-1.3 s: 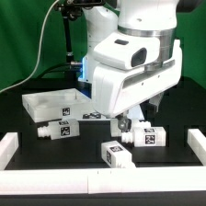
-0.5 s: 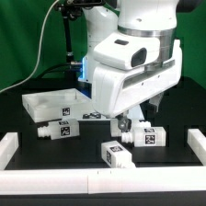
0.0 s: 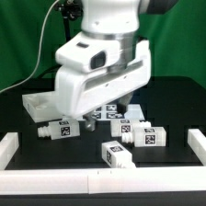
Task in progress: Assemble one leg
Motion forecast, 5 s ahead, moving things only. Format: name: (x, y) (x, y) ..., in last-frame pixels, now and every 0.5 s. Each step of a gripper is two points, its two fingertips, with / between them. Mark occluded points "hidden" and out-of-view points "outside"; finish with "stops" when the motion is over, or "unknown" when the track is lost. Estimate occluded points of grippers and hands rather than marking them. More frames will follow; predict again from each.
white threaded table leg: (118, 156) (120, 156) (121, 156) (118, 156) (96, 155) (75, 154) (62, 153) stops
gripper: (99, 127)/(123, 114) (90, 154)/(117, 140) (102, 165)/(130, 150) (111, 160)/(122, 155) (75, 157)/(86, 151) (52, 157)/(65, 151) (65, 139)/(91, 129) (83, 123)/(107, 114) (111, 118)/(129, 111) (113, 119)/(130, 112) (117, 130)/(133, 122)

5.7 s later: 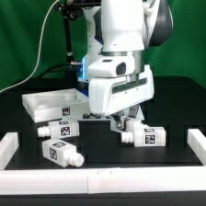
white threaded table leg: (128, 125) (142, 107) (150, 114) (153, 117) stops
white threaded table leg: (145, 137) (145, 137) (145, 137) (145, 137) (145, 137) (145, 137) (145, 137) (145, 137) (144, 135) (152, 121) (169, 106)
gripper: (122, 128)/(129, 125) (136, 109)/(141, 107) (145, 115)/(147, 113) (149, 118)/(150, 116) (148, 107)/(149, 104) (154, 104)/(155, 99) (155, 117)/(156, 111) (148, 136)/(150, 128) (147, 137)/(148, 131) (152, 120)/(153, 117) (178, 106)/(179, 104)

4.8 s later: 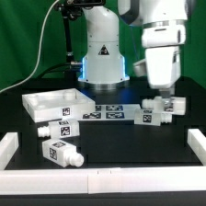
white threaded table leg: (165, 105) (175, 107) (180, 103) (184, 105) (186, 110) (186, 111) stops
gripper: (166, 106)/(168, 104) (178, 106)/(179, 104) (183, 93)/(185, 92) (186, 106)/(187, 103) (190, 111)/(190, 108) (187, 110)/(189, 105) (153, 86)/(155, 83) (148, 87)/(152, 83) (90, 87)/(100, 84) (77, 89)/(90, 86) (35, 82)/(57, 78)

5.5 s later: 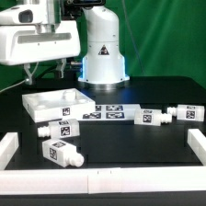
gripper: (32, 83)/(54, 79) (7, 90)/(32, 85) (8, 96)/(34, 92) (14, 110)/(40, 105) (14, 110)/(40, 105) (14, 109)/(40, 105) (17, 108)/(42, 104) (22, 105)/(47, 101) (22, 106)/(47, 101) (18, 110)/(42, 105) (16, 110)/(37, 106)

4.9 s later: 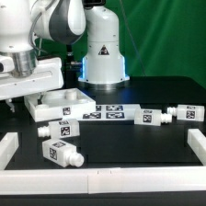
white square tabletop: (59, 104) (58, 105) (61, 102) (71, 89) (77, 84) (96, 83) (109, 94) (117, 99) (144, 116) (145, 125) (154, 149)
gripper: (15, 111)/(39, 105) (24, 109)/(29, 108) (29, 110)/(31, 110) (39, 90)/(41, 90) (43, 88)/(45, 87) (58, 82)/(60, 82) (68, 95)/(71, 95) (72, 99)/(75, 99) (97, 115)/(100, 115) (96, 122)/(99, 122) (104, 147)/(107, 147)

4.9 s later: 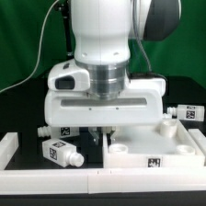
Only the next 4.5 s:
white square tabletop: (151, 145) (157, 153) stops
gripper: (102, 143)/(105, 143) (109, 152)/(112, 152) (108, 152)/(111, 152) (109, 154)/(113, 154) (100, 142)/(121, 143) (102, 120)/(137, 122) (105, 117)/(138, 119) (118, 106)/(148, 110) (120, 106)/(148, 112) (124, 109)/(153, 113)

